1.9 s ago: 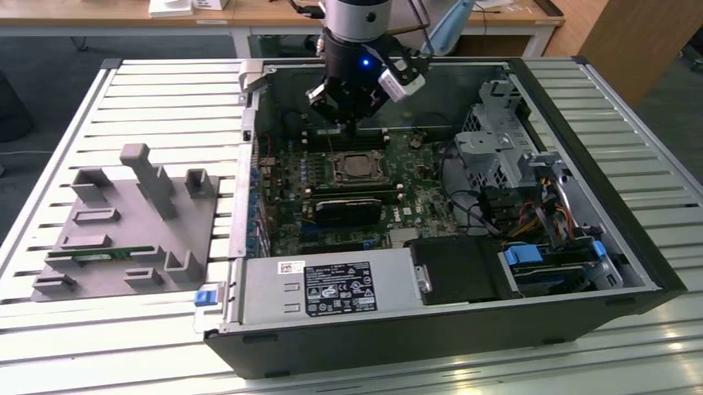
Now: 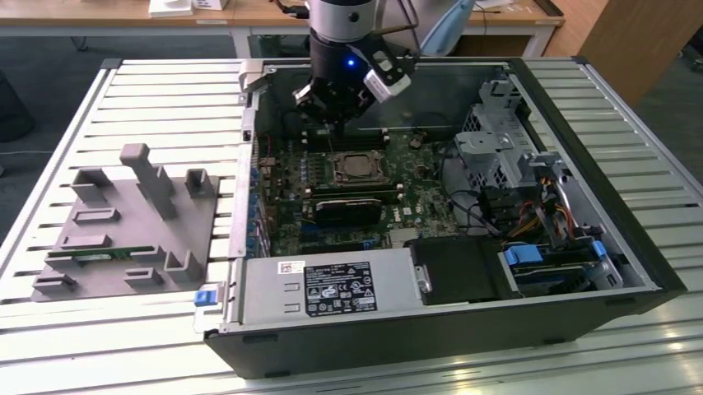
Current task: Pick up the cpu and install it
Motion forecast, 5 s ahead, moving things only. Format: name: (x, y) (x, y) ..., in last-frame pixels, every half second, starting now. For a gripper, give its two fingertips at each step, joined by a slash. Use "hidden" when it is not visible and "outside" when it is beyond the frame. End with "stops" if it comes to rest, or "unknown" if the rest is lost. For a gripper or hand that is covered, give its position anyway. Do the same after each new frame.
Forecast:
gripper: (339, 157)/(338, 157) (333, 158)/(333, 158) (327, 158)/(327, 158) (326, 158)/(325, 158) (324, 154)/(324, 154) (324, 153)/(323, 153) (324, 153)/(324, 153) (327, 153)/(327, 153) (330, 153)/(329, 153) stops

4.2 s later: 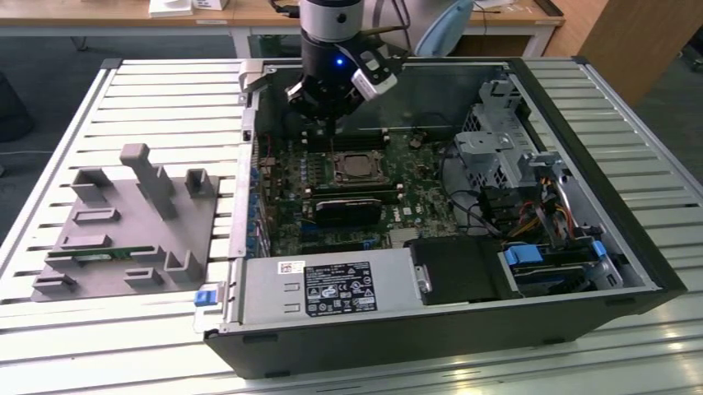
thin metal CPU socket lever: (332, 142) (332, 142) (333, 142) (333, 142) (333, 142) (333, 142) (333, 142) (335, 141) (344, 142) (351, 144) (351, 144)

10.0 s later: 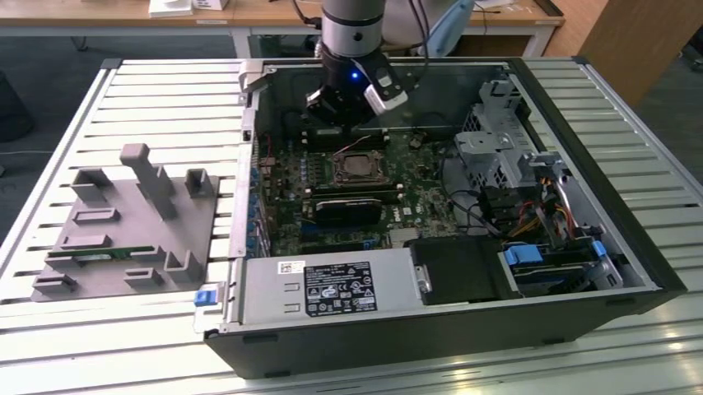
gripper: (347, 156)/(347, 156) (349, 156)/(348, 156) (352, 155)/(352, 155) (355, 155)/(355, 155) (359, 155)/(359, 155) (363, 156)/(362, 156) (365, 158)/(364, 159) (365, 162)/(365, 162) stops

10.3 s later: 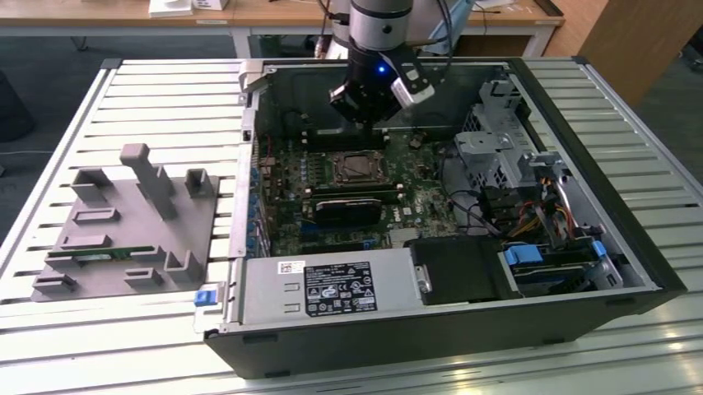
gripper: (367, 152)/(367, 152) (368, 154)/(368, 154) (370, 161)/(369, 161) (371, 168)/(371, 168) (373, 173)/(372, 173) (374, 180)/(374, 180) (374, 183)/(374, 183) (374, 187)/(374, 187) (368, 191)/(368, 191) (360, 193)/(360, 194) (358, 197)/(358, 197)

